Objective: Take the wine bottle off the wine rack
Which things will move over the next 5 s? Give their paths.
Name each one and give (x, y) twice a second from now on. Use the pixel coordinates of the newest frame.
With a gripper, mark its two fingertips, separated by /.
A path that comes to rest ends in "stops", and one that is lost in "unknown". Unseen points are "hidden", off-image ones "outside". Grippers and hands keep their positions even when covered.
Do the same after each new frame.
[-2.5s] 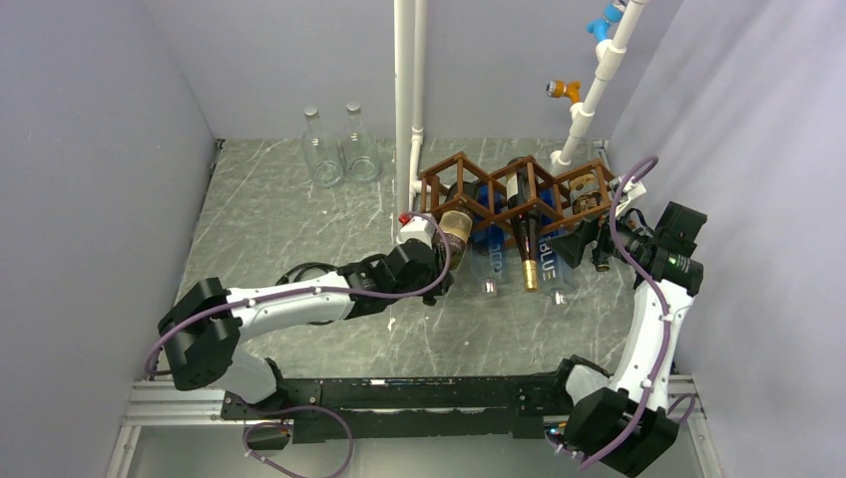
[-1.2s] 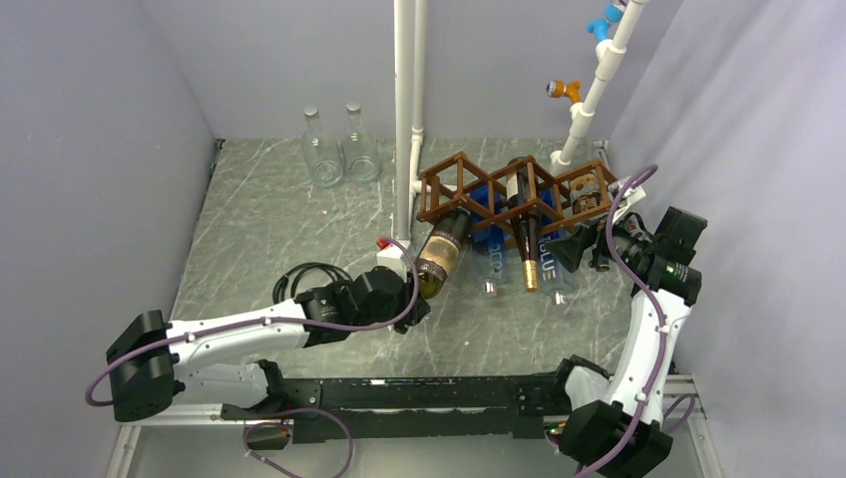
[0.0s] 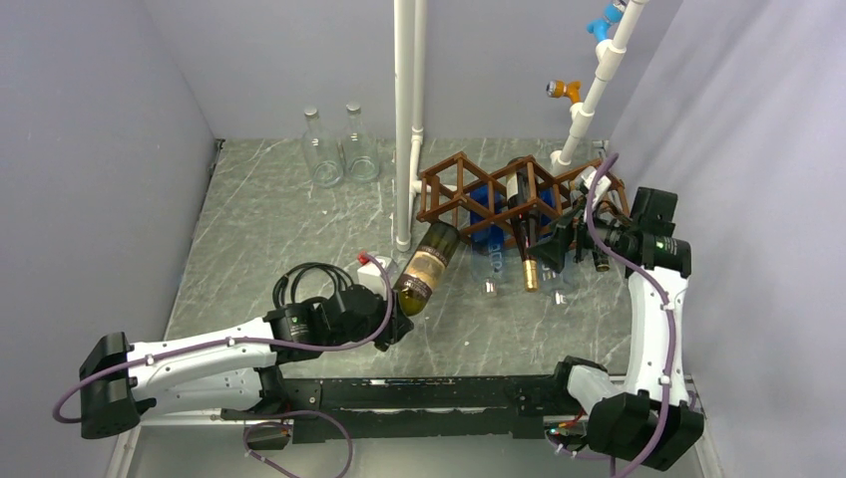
dark green wine bottle: (423, 273) (425, 278) (427, 283) (427, 288) (423, 292) (422, 297) (423, 298) stops
robot's right gripper: (526, 249)/(547, 226) (501, 261)/(512, 225) (486, 289)/(476, 245) (458, 305)/(435, 265) (439, 309)/(413, 274) (433, 313)/(408, 279) (429, 314)/(408, 283) (428, 316)/(408, 286) (429, 321)/(409, 291) stops

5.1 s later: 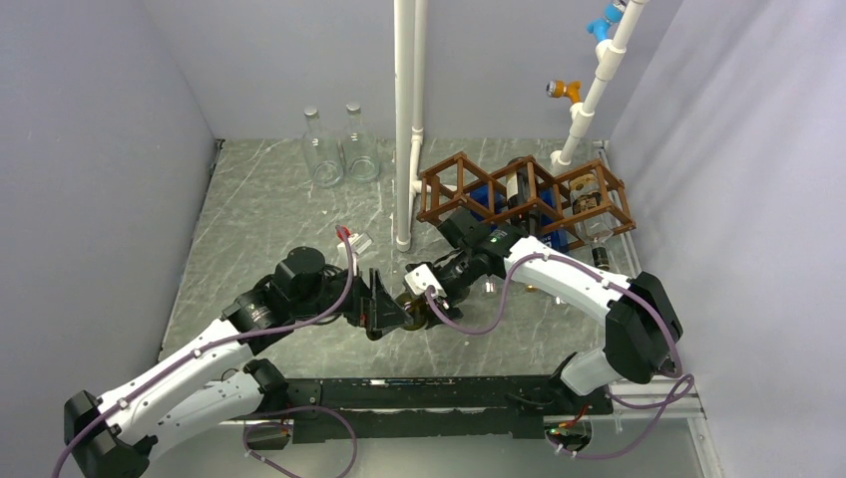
dark green wine bottle: (426, 305) (431, 309) (433, 304) (434, 301) (436, 299) (438, 298) (436, 299) (426, 301) (408, 293) (375, 269) (338, 240)
robot's left gripper: (394, 312)/(412, 319) (397, 295)/(411, 310) (380, 274)/(393, 309) (384, 259)/(400, 302) (401, 253)/(414, 290) (413, 252)/(422, 284) (427, 267)/(429, 278) (427, 264)/(430, 274) (408, 258)/(413, 267) (369, 230)/(378, 236) (316, 190)/(327, 193)
robot's right gripper: (425, 327)/(406, 296) (432, 332)/(413, 303) (431, 333)/(413, 303) (429, 325)/(415, 296) (430, 322)/(417, 294) (430, 322)/(417, 293) (431, 321)/(418, 293) (431, 323)/(418, 295) (439, 314)/(423, 278) (452, 293)/(441, 256) (452, 282)/(447, 246)

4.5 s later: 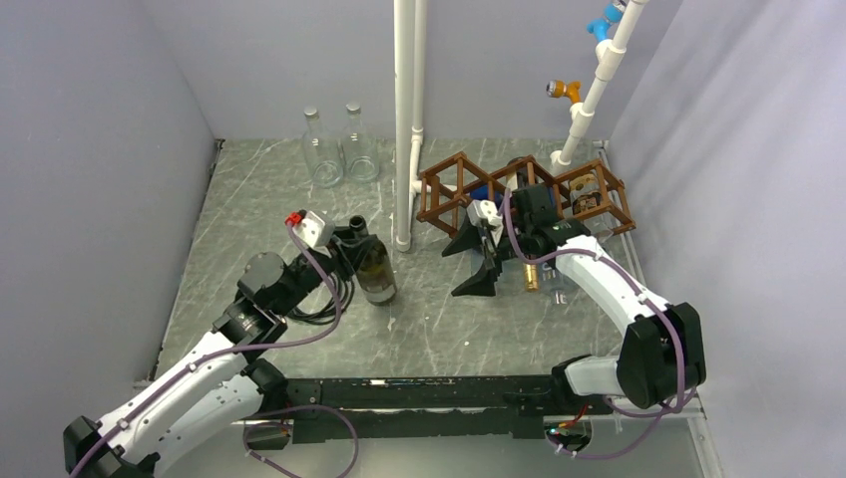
dark green wine bottle: (373, 267) (335, 237) (304, 201) (287, 171) (277, 156) (271, 149) stops
robot's left gripper: (366, 227)/(374, 233) (313, 189)/(323, 191) (284, 160)/(295, 161) (272, 129)/(282, 129) (260, 114)/(271, 115) (257, 111)/(267, 112) (253, 103)/(263, 103) (256, 106)/(265, 106) (249, 101)/(272, 101) (234, 92)/(270, 91) (227, 98)/(268, 96)
robot's right gripper: (451, 292)/(442, 255) (452, 282)/(447, 246) (453, 282)/(449, 245) (455, 280)/(451, 243) (455, 281)/(452, 243) (456, 281)/(452, 243) (455, 281)/(452, 244) (456, 280)/(453, 244) (457, 279)/(455, 243) (458, 278)/(457, 242) (463, 276)/(462, 238)

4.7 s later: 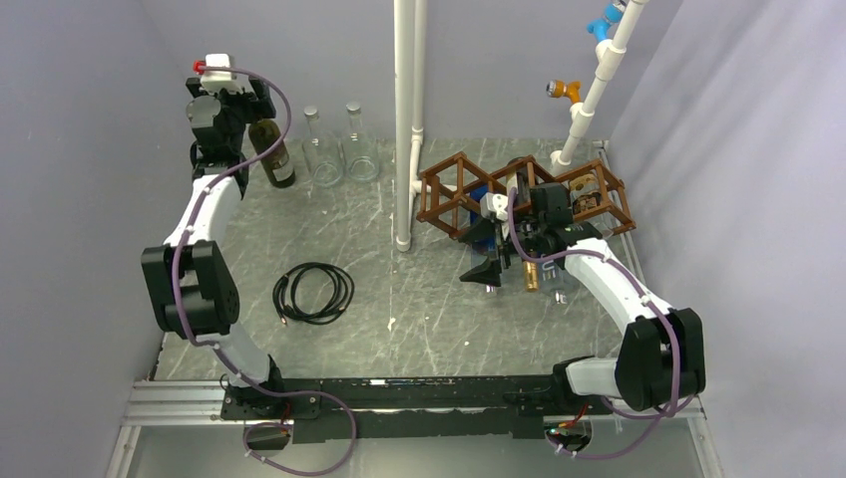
robot's left gripper: (227, 87)/(267, 86) (231, 113)/(272, 110) (238, 150)/(277, 145) (253, 186)/(289, 180) (277, 214)/(308, 208) (302, 237)/(329, 238) (303, 245)/(332, 248) (305, 248)/(333, 252) stops
robot's right gripper: (460, 277)/(458, 240) (465, 275)/(464, 237) (473, 272)/(474, 233) (481, 267)/(484, 227) (495, 269)/(501, 229) (516, 268)/(534, 231) (544, 256)/(577, 232) (569, 250)/(609, 242) (580, 251)/(619, 251) (580, 248)/(609, 250) (587, 246)/(601, 247)

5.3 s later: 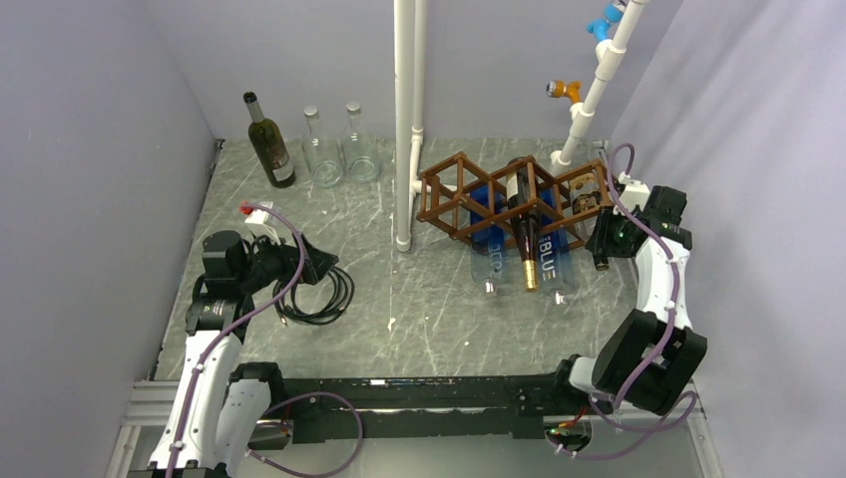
clear bottle with black and gold label: (591, 214) (593, 221) (596, 234) (599, 249) (601, 258) (604, 260) (605, 262) (606, 268) (606, 284) (607, 295) (606, 294)
robot's right gripper: (588, 246)/(600, 247) (595, 254)/(608, 255) (598, 276)/(610, 276) (603, 294)/(615, 293) (608, 311)/(620, 310) (616, 307)/(630, 306) (619, 304)/(633, 303) (618, 304)/(632, 303) (618, 305)/(632, 304) (622, 305)/(636, 303) (625, 305)/(639, 302)

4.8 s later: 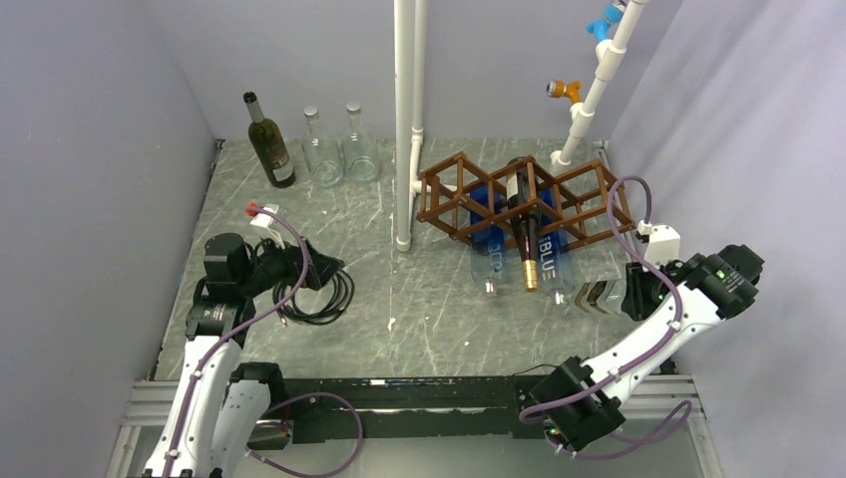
clear bottle with black and gold label: (608, 297) (601, 289) (593, 281) (591, 276) (591, 276) (593, 281) (594, 281) stops
robot's right gripper: (624, 306)/(638, 304) (619, 296)/(631, 292) (614, 286)/(627, 280) (606, 277)/(626, 268) (604, 278)/(628, 268) (602, 284)/(629, 273) (597, 280)/(638, 267) (599, 255)/(639, 250) (604, 253)/(632, 250) (613, 254)/(625, 252) (615, 254)/(628, 250)

